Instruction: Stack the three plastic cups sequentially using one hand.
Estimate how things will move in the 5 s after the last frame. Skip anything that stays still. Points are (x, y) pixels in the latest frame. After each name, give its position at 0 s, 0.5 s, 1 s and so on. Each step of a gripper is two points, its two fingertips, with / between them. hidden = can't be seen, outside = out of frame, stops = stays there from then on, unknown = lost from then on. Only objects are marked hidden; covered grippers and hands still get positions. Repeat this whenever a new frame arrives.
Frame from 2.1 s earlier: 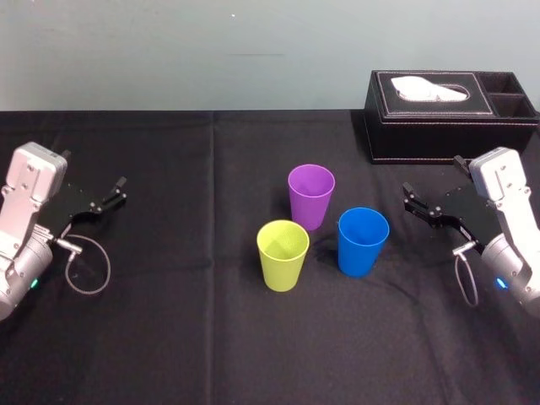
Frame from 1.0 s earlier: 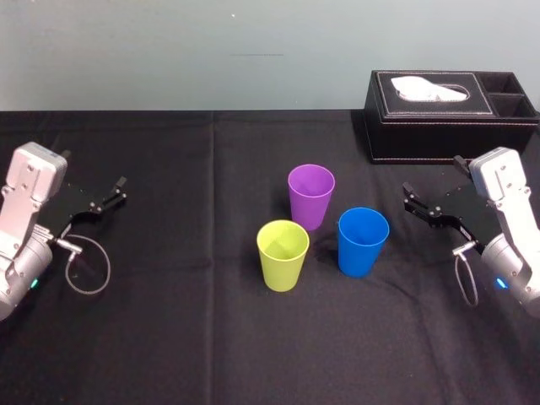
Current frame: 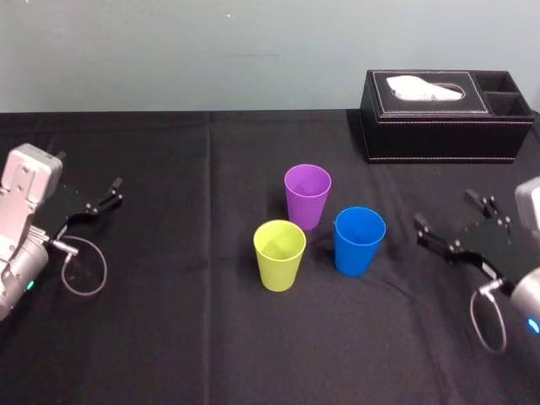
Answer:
blue plastic cup: (359, 240) (359, 240) (360, 240) (360, 240) (360, 240) (360, 240) (361, 239) (361, 239) (364, 198) (340, 156) (315, 145)
robot's right gripper: (420, 222)/(467, 200) (394, 267)/(438, 242) (358, 265)/(399, 240) (347, 253)/(388, 229) (337, 241)/(377, 218) (328, 239)/(368, 217) (329, 238)/(367, 217) (333, 235)/(363, 218) (335, 192)/(366, 177) (314, 137)/(344, 123) (285, 140)/(315, 125)

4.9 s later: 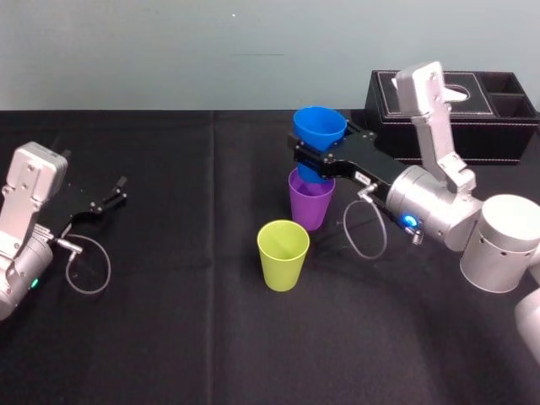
blue plastic cup: (317, 143) (310, 155) (310, 166) (311, 177) (309, 189) stops
robot's right gripper: (288, 137)/(318, 123) (283, 149)/(312, 135) (284, 159)/(312, 145) (286, 167)/(314, 153) (281, 169)/(319, 150) (285, 165)/(323, 145) (288, 158)/(328, 135) (306, 166)/(346, 140) (330, 224)/(368, 198) (307, 276)/(340, 243) (285, 280)/(316, 243)

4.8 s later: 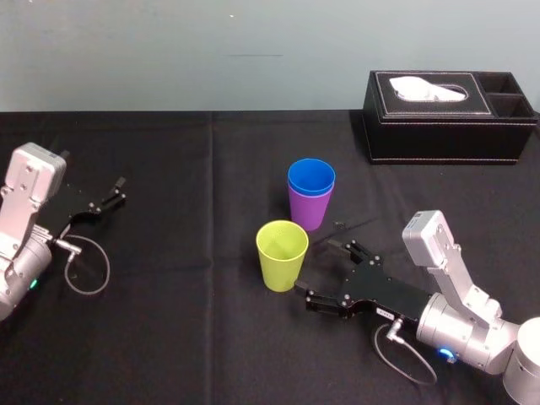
lime green plastic cup: (282, 255) (282, 255) (282, 255) (283, 249) (286, 222) (289, 194) (301, 167) (313, 140) (316, 143) (316, 153) (314, 159)
robot's right gripper: (294, 283)/(326, 247) (272, 276)/(303, 239) (256, 271)/(288, 234) (255, 267)/(285, 233) (257, 257)/(282, 230) (267, 197)/(293, 173) (284, 137)/(312, 116) (291, 135)/(319, 116) (293, 145)/(320, 127) (294, 154)/(321, 135) (292, 161)/(318, 142)

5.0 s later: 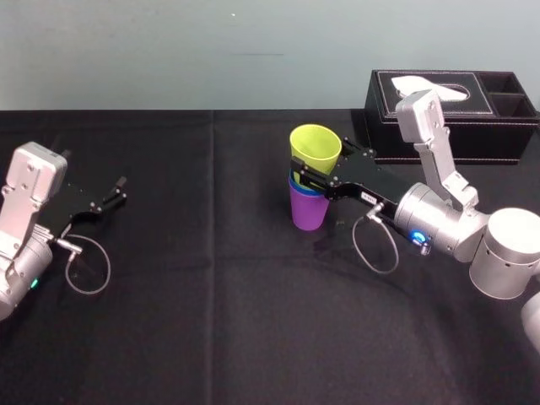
lime green plastic cup: (314, 159) (312, 165) (312, 178) (312, 184) stops
robot's right gripper: (292, 161)/(318, 142) (290, 165)/(316, 147) (289, 167)/(319, 146) (287, 168)/(322, 144) (301, 152)/(341, 132) (347, 140)/(395, 128) (353, 167)/(400, 154) stops

